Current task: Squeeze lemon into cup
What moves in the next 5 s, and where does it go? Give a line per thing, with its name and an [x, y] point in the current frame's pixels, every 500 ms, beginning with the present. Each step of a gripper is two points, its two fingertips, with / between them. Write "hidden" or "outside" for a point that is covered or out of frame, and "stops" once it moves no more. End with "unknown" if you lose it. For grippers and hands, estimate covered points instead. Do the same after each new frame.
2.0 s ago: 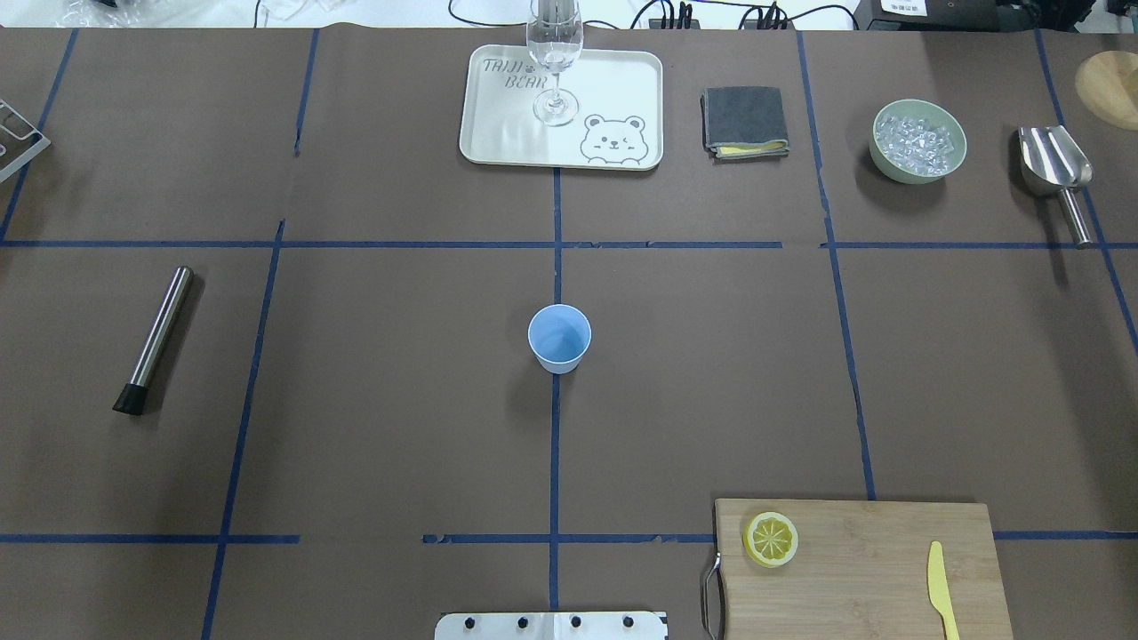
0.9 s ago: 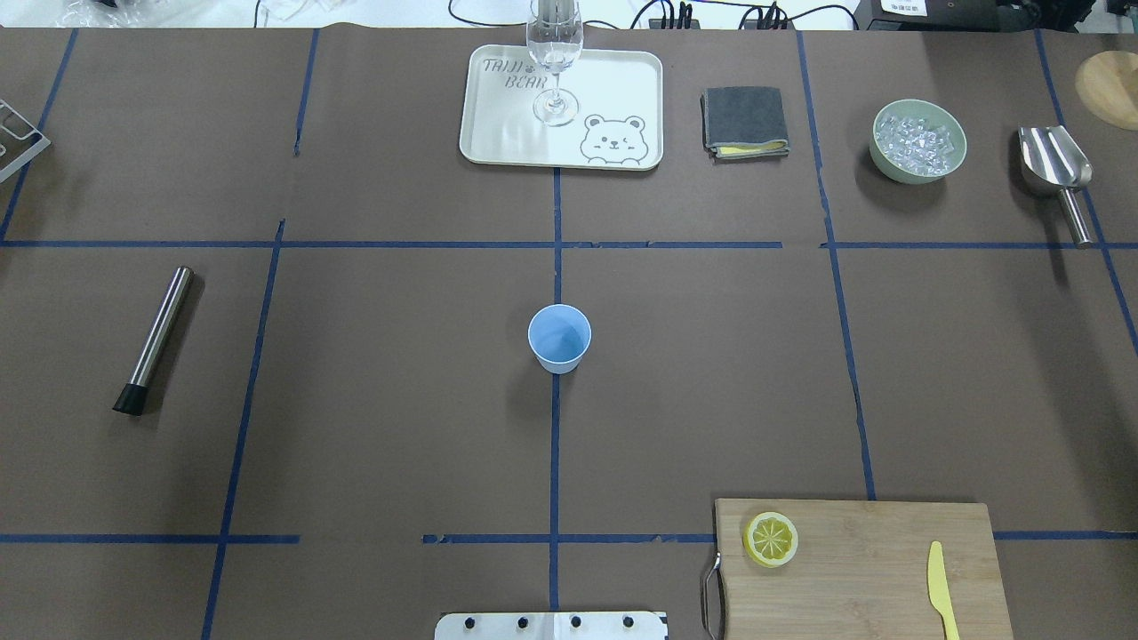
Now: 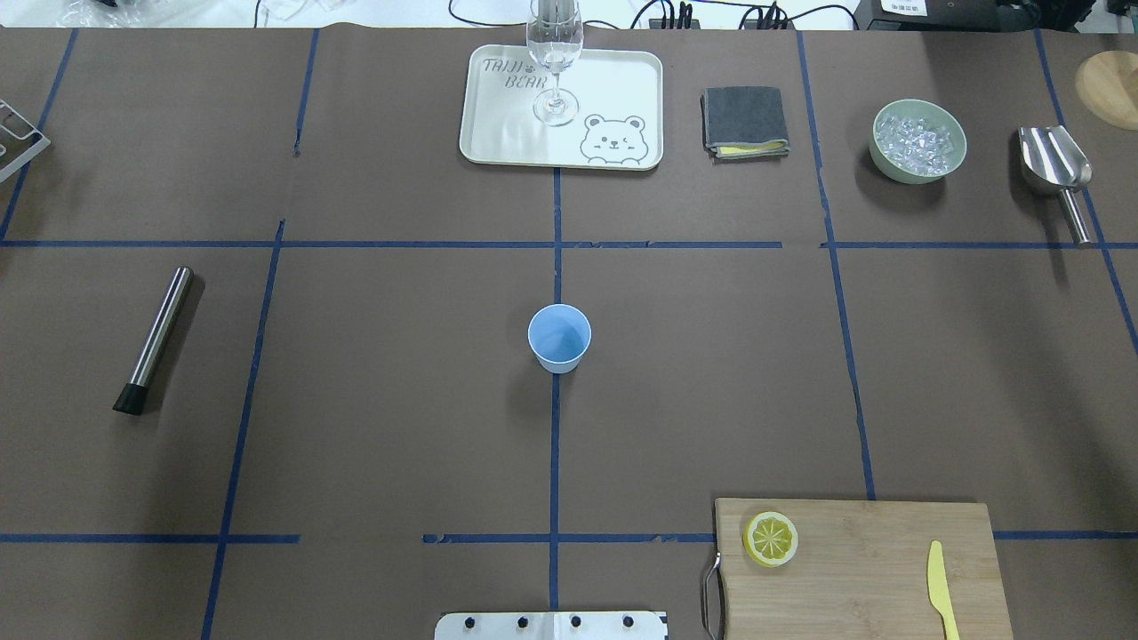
robot's right gripper: outside [985, 246]/[1051, 236] [803, 313]/[872, 305] [719, 407]/[795, 395] [722, 496]/[796, 479] [751, 540]/[821, 518] [751, 553]/[820, 531] [744, 555]/[812, 533] [742, 554]/[807, 533] [746, 548]/[803, 530] [750, 541]/[799, 526]

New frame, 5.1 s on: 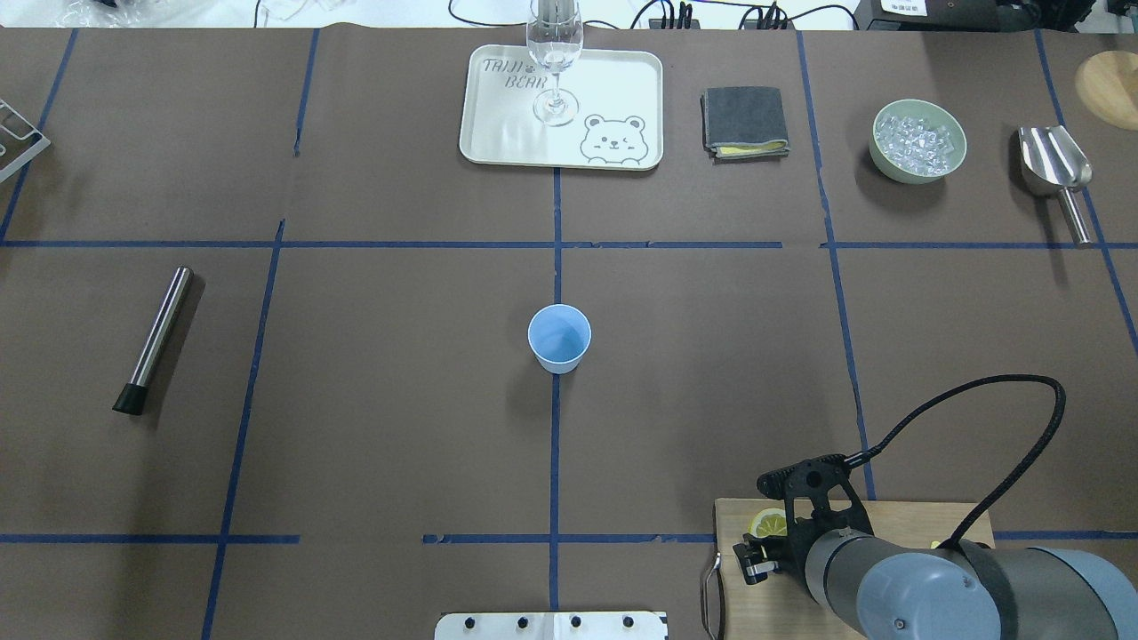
lemon slice: [773, 533] [775, 529] [779, 518] [776, 497] [774, 476] [707, 448] [642, 395] [587, 334] [555, 317] [554, 319] [556, 328]
robot's right gripper: [750, 541]/[799, 525] [753, 536]/[798, 522] [756, 523]/[801, 510] [759, 504]/[800, 494] [755, 482]/[796, 473] [679, 456]/[723, 448] [612, 388]/[658, 383] [560, 329]/[605, 325] [530, 315]/[571, 311] [534, 322]/[578, 318] [521, 323]/[593, 317]

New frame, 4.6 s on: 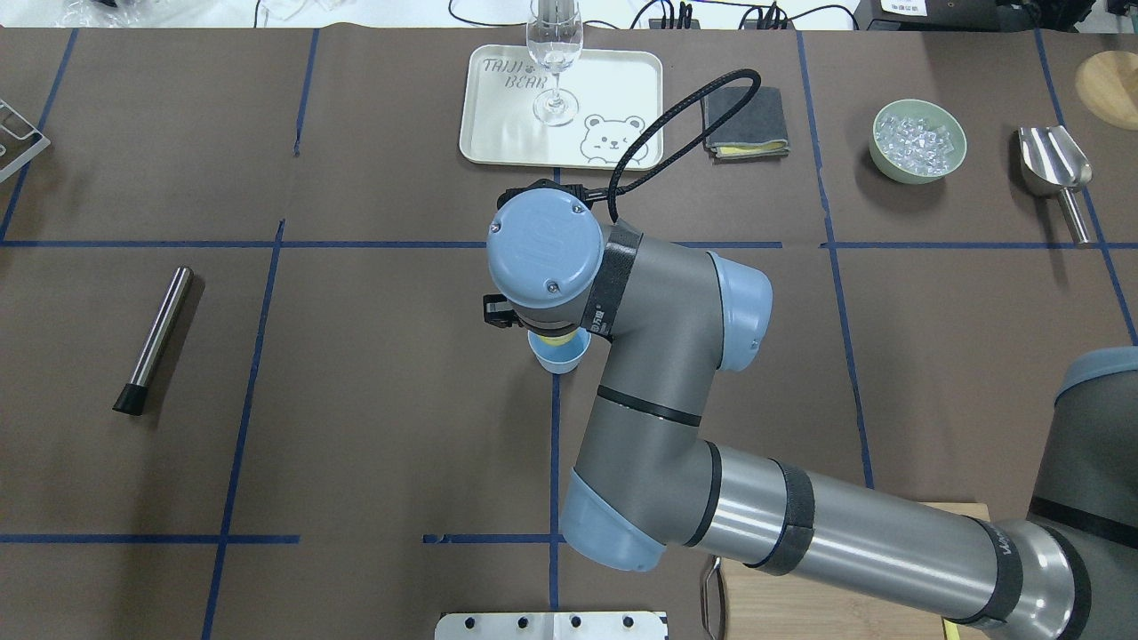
lemon slice: [555, 320] [557, 331] [559, 341] stops
robot's left gripper: outside outside outside outside outside outside/[1, 239] [101, 253]/[144, 252] [149, 276]/[184, 278] [163, 277]/[196, 281] [162, 281]/[193, 285] [166, 286]/[196, 290]
robot's right gripper: [533, 322]/[579, 318] [521, 324]/[594, 317] [589, 294]/[661, 280] [830, 201]/[893, 173] [1082, 207]/outside outside outside stops

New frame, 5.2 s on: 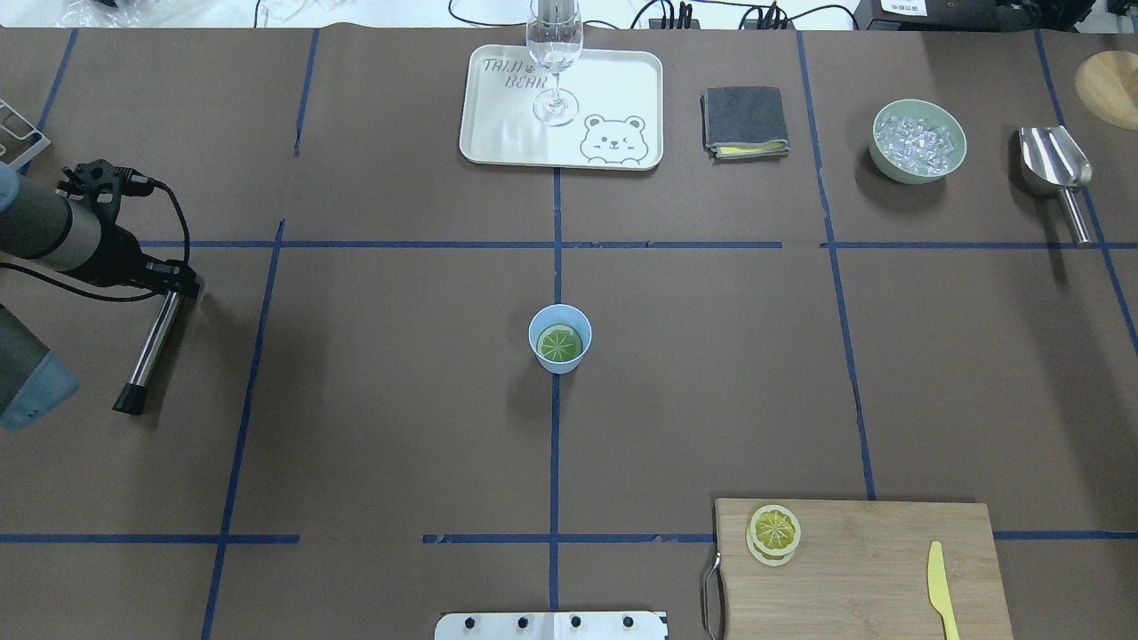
steel muddler with black tip: [153, 341] [158, 343] [172, 302] [234, 229] [336, 214] [446, 212] [509, 227] [524, 259] [535, 280] [543, 290] [550, 300]
robot's left gripper: [170, 289]/[198, 293] [176, 293]/[193, 295] [204, 249]/[220, 257] [273, 166]/[288, 180] [308, 83]/[321, 104] [453, 128]/[463, 154] [520, 181]/[532, 205] [532, 223]/[544, 246] [535, 238]/[548, 259] [554, 245]/[568, 265] [552, 260]/[566, 278]

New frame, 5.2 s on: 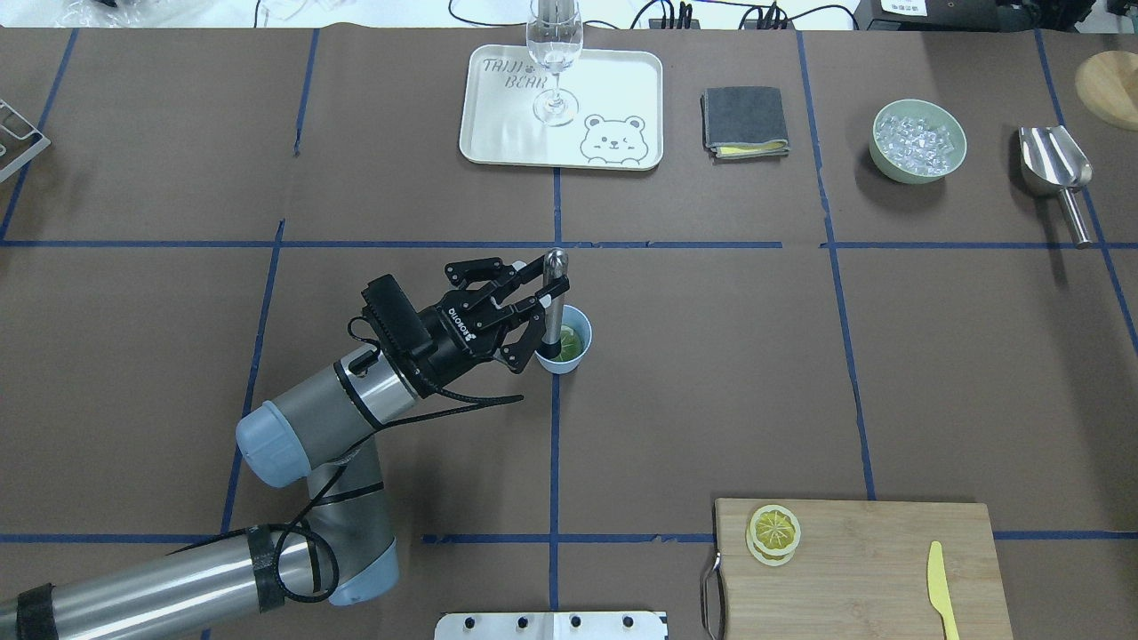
steel muddler with black tip: [553, 304] [565, 293] [583, 269] [540, 268] [425, 262] [319, 262] [254, 275] [190, 287] [199, 290] [208, 297] [198, 310]
robot's left gripper: [553, 262]/[568, 280] [563, 250]/[578, 269] [579, 214]/[596, 231] [545, 203]/[565, 214] [433, 209]/[452, 218] [301, 203]/[322, 210] [224, 238]/[247, 244] [199, 243]/[220, 251] [220, 237]/[241, 241] [217, 255]/[237, 256] [207, 267]/[227, 268]

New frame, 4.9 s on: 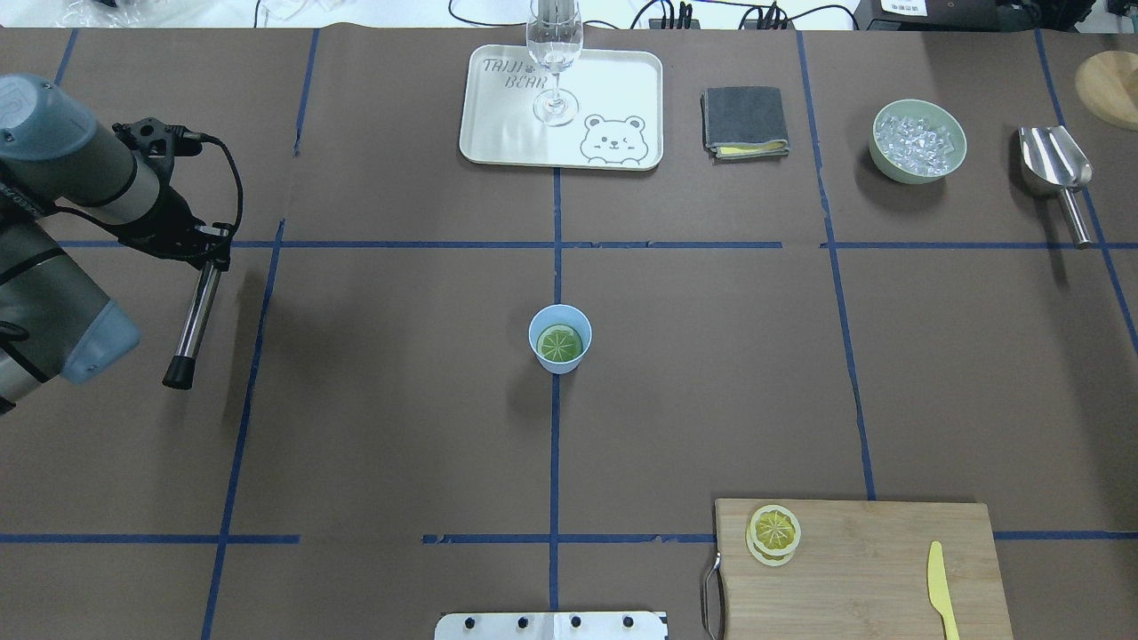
steel muddler with black tip: [197, 309] [199, 312] [202, 317] [206, 326] stops
robot's left gripper: [208, 266]/[227, 267] [208, 270]/[227, 271] [212, 274]/[230, 276] [217, 280]/[235, 282] [215, 279]/[241, 281] [194, 259]/[256, 265] [53, 214]/[119, 231] outside outside outside outside

